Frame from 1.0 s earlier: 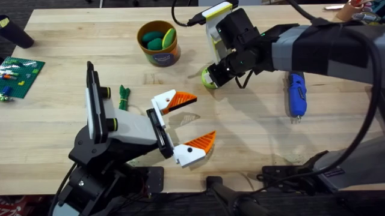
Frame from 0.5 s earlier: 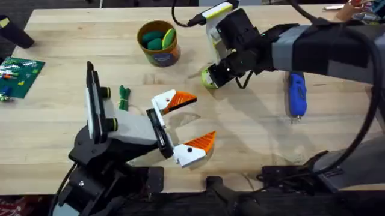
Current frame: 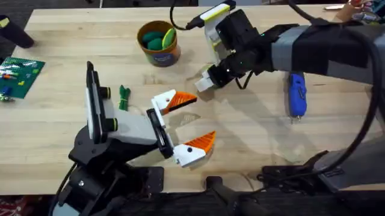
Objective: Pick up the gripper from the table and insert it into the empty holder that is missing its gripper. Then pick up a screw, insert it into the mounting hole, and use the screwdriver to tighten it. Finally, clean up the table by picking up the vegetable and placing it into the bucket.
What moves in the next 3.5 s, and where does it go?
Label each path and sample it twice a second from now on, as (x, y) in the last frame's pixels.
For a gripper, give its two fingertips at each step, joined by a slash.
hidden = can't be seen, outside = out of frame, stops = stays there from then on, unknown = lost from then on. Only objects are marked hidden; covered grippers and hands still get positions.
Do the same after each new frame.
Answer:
right gripper: (208, 90)/(227, 67) (211, 91)/(230, 66) (212, 92)/(229, 65) (214, 92)/(225, 63) (214, 92)/(225, 63) (216, 87)/(224, 66) (218, 86)/(224, 68) (220, 86)/(225, 69)

